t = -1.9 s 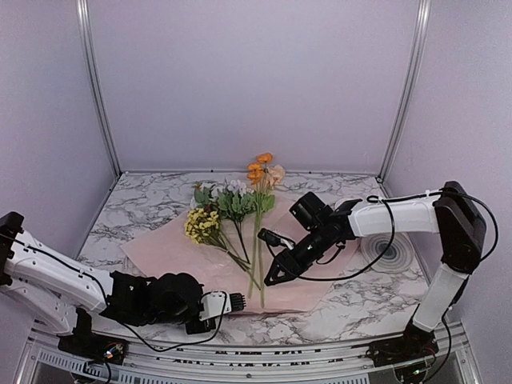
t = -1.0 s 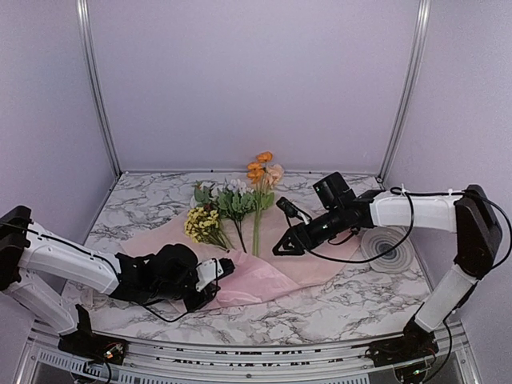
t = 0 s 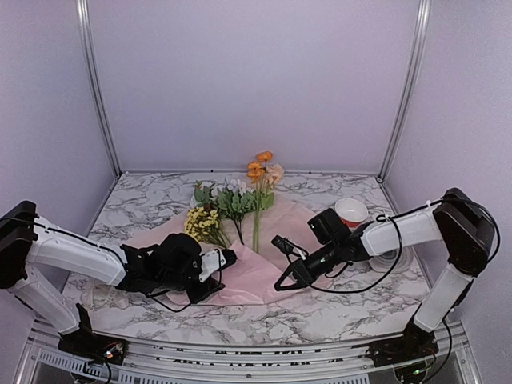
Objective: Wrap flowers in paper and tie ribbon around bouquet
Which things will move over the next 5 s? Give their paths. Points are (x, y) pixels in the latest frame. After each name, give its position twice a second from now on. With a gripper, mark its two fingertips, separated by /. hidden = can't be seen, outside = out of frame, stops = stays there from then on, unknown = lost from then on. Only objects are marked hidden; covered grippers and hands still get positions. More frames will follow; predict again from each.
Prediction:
robot's left gripper: (218, 277)/(223, 287) (209, 296)/(217, 310) (209, 303)/(218, 315) (204, 299)/(209, 305) (204, 299)/(204, 299) (200, 297)/(200, 297) (199, 296)/(199, 296) (199, 296)/(199, 296) (189, 280)/(201, 288) (216, 280)/(222, 290) (215, 270)/(224, 282)
robot's right gripper: (276, 287)/(276, 287) (278, 282)/(278, 282) (281, 281)/(281, 281) (280, 279)/(280, 279) (276, 280)/(281, 279) (284, 288)/(291, 285) (292, 296)/(300, 293) (293, 289)/(293, 289) (289, 284)/(289, 284) (287, 278)/(287, 278) (288, 279)/(288, 279)

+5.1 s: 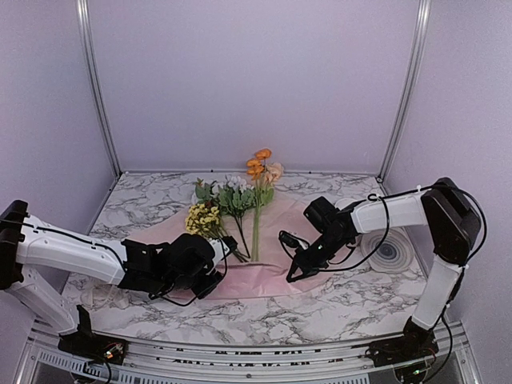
robot's left gripper: (212, 264)/(223, 277) (211, 266)/(218, 273) (215, 270)/(215, 270) (215, 274)/(215, 274) (196, 262)/(212, 272) (199, 252)/(213, 261) (205, 283)/(213, 288) (182, 289)/(192, 290) (163, 287)/(173, 289) (219, 272)/(229, 278) (229, 273)/(238, 280)
robot's right gripper: (289, 280)/(289, 280) (289, 279)/(289, 279) (287, 272)/(293, 271) (264, 265)/(269, 262) (273, 288)/(278, 287) (274, 287)/(279, 285) (281, 280)/(287, 278) (288, 281)/(294, 278) (288, 280)/(294, 277) (291, 273)/(299, 271) (307, 250)/(328, 246)

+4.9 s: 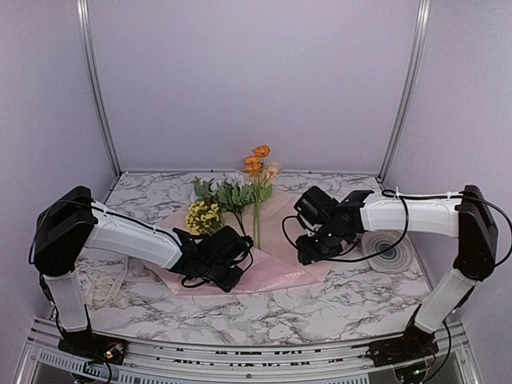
pink wrapping paper: (241, 245) (241, 245) (241, 245) (241, 245) (239, 244) (235, 242) (231, 240) (235, 238) stops
robot's left gripper: (228, 273)/(237, 279) (229, 273)/(238, 280) (235, 267)/(244, 274) (251, 268)/(260, 276) (249, 268)/(259, 275) (249, 267)/(258, 274) stops
robot's right gripper: (299, 259)/(316, 255) (326, 257)/(346, 257) (329, 250)/(343, 254) (332, 247)/(337, 248) (329, 234)/(329, 234) (303, 209)/(303, 209) (286, 206)/(292, 211) (294, 260)/(306, 262) (279, 265)/(293, 265) (287, 266)/(295, 267) (295, 265)/(295, 265)

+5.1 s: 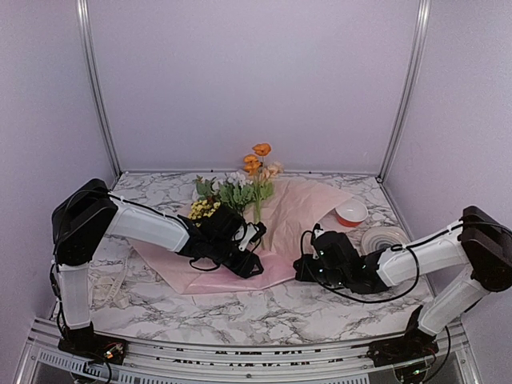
pink wrapping paper: (238, 238) (238, 237) (232, 237) (217, 237) (222, 236) (221, 236) (218, 236) (218, 239) stops
robot's left gripper: (249, 264)/(260, 271) (235, 257)/(249, 265) (239, 254)/(253, 260) (239, 253)/(252, 258) (215, 238)/(232, 241) (213, 214)/(231, 213) (219, 210)/(234, 208) (220, 221)/(220, 221) (211, 238)/(211, 238) stops
robot's right gripper: (295, 264)/(295, 264) (299, 262)/(299, 262) (290, 252)/(290, 252) (254, 256)/(254, 256) (245, 269)/(245, 269) (243, 268)/(243, 268) (243, 268)/(243, 268) (238, 274)/(248, 263) (236, 267)/(243, 257) (239, 291)/(240, 288) (253, 299)/(255, 295)

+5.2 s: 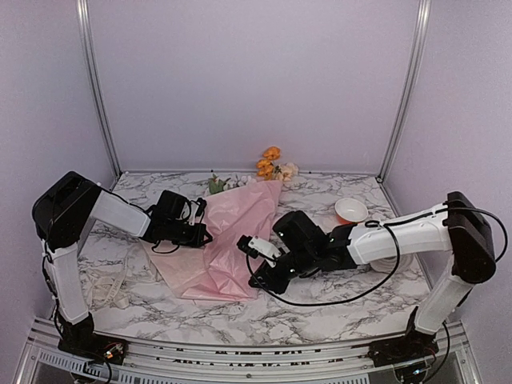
robot's left gripper: (210, 239)/(210, 239) (207, 236)/(207, 236) (180, 216)/(195, 217) (221, 272)/(226, 275) (237, 277)/(241, 279) (209, 291)/(213, 293) (207, 275)/(213, 279) (215, 295)/(218, 299) (206, 288)/(210, 292) (223, 293)/(228, 297) (223, 295)/(227, 299)
robot's right gripper: (250, 285)/(252, 282) (247, 289)/(249, 287) (246, 289)/(248, 286) (246, 290)/(248, 288) (245, 292)/(247, 290) (246, 292)/(248, 290) (246, 292)/(248, 290) (246, 292)/(248, 290) (246, 292)/(248, 290) (246, 291)/(249, 289) (260, 244)/(262, 243)

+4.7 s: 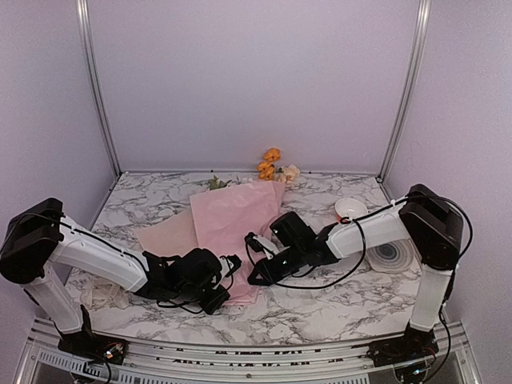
pink wrapping paper: (214, 240) (213, 242) (214, 241) (214, 241) (214, 241) (214, 241) (214, 241) (215, 241) (226, 238) (239, 236) (242, 238)
robot's left gripper: (223, 294)/(228, 298) (223, 295)/(227, 299) (223, 295)/(227, 299) (223, 294)/(228, 298) (211, 278)/(228, 288) (138, 266)/(156, 256) (143, 256)/(152, 250) (148, 243)/(148, 243) (178, 214)/(178, 214) (235, 197)/(235, 197) (241, 224)/(241, 224)
robot's right gripper: (250, 281)/(252, 280) (268, 224)/(270, 224) (287, 189)/(290, 189) (247, 266)/(250, 265) (248, 285)/(252, 284) (248, 285)/(251, 284) (249, 285)/(252, 283) (249, 285)/(252, 283) (248, 285)/(251, 284) (246, 286)/(249, 284) (251, 289)/(253, 289)

